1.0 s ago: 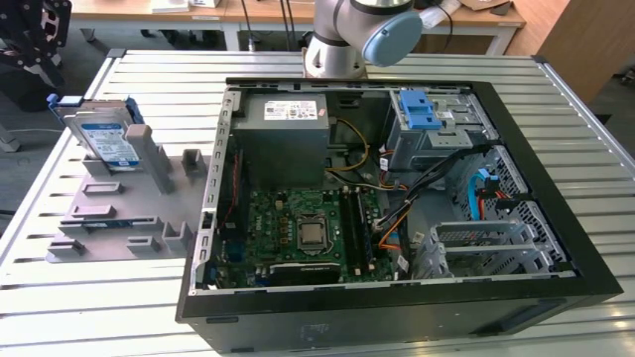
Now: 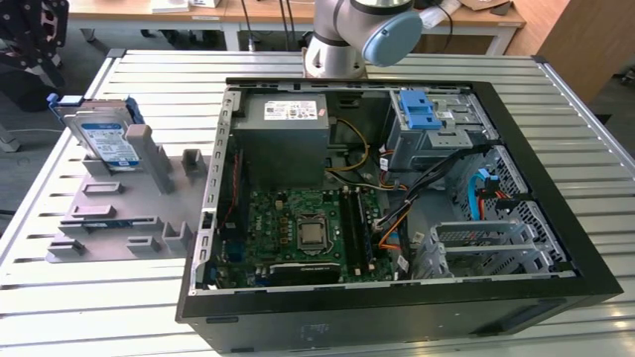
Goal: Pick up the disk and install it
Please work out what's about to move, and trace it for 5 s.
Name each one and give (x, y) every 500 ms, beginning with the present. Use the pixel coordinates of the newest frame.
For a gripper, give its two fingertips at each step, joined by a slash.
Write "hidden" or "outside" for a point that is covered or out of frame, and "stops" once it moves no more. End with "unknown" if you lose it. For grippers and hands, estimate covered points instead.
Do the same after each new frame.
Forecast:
black robot gripper: (53, 87)/(62, 81) (53, 88)/(62, 81) (53, 88)/(63, 81) (53, 89)/(64, 81) (53, 89)/(65, 81) (53, 92)/(67, 81) (53, 94)/(69, 80) (53, 96)/(71, 79) (53, 100)/(74, 79) (53, 104)/(76, 80) (54, 106)/(77, 82)

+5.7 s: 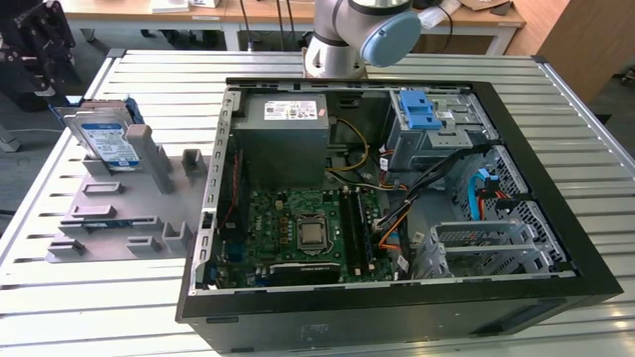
black robot gripper: (56, 109)/(78, 84) (57, 112)/(80, 86) (59, 114)/(81, 88) (60, 117)/(82, 90) (62, 118)/(83, 91) (63, 119)/(84, 92) (64, 120)/(85, 93) (66, 121)/(86, 95) (67, 123)/(87, 96) stops

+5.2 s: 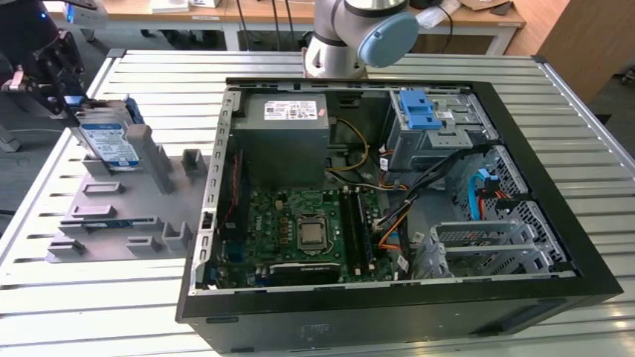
black robot gripper: (71, 126)/(90, 99) (73, 127)/(92, 100) (74, 128)/(92, 102) (75, 129)/(93, 103) (76, 130)/(93, 104) (76, 131)/(93, 105) (78, 130)/(91, 108) (79, 129)/(90, 111) (79, 129)/(89, 112) stops

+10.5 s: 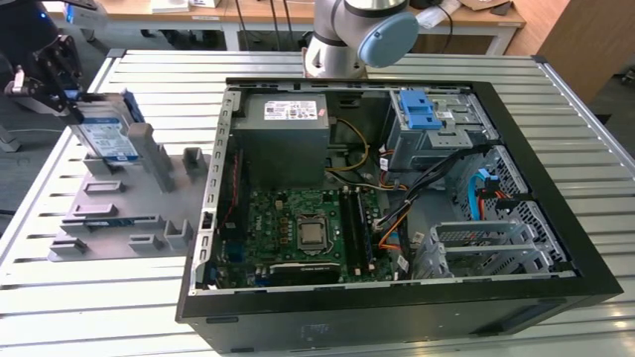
hard disk in blue caddy: (104, 127) (103, 125) (102, 123) (101, 121) (100, 118) (99, 117) (98, 116) (98, 115) stops
black robot gripper: (76, 122)/(82, 111) (75, 120)/(81, 109) (73, 117)/(79, 106) (71, 115)/(77, 104) (69, 112)/(75, 102) (67, 110)/(73, 99) (66, 108)/(72, 97) (66, 107)/(72, 96) stops

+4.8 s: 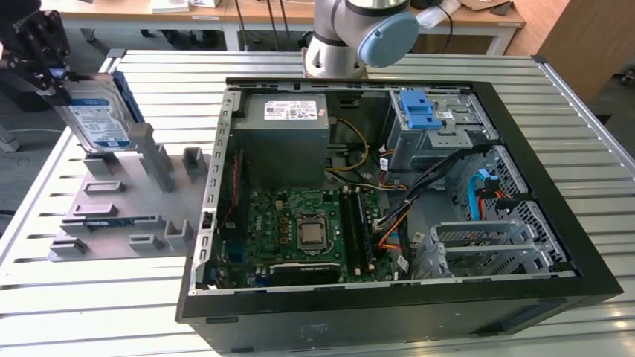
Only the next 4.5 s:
hard disk in blue caddy: (96, 112) (95, 110) (95, 109) (94, 107) (93, 106) (93, 105) (92, 103) stops
black robot gripper: (64, 104)/(69, 93) (62, 102)/(67, 91) (60, 101)/(66, 90) (59, 99)/(65, 88) (58, 97)/(64, 86) (57, 96)/(63, 85) (56, 94)/(62, 83) (54, 93)/(60, 82) stops

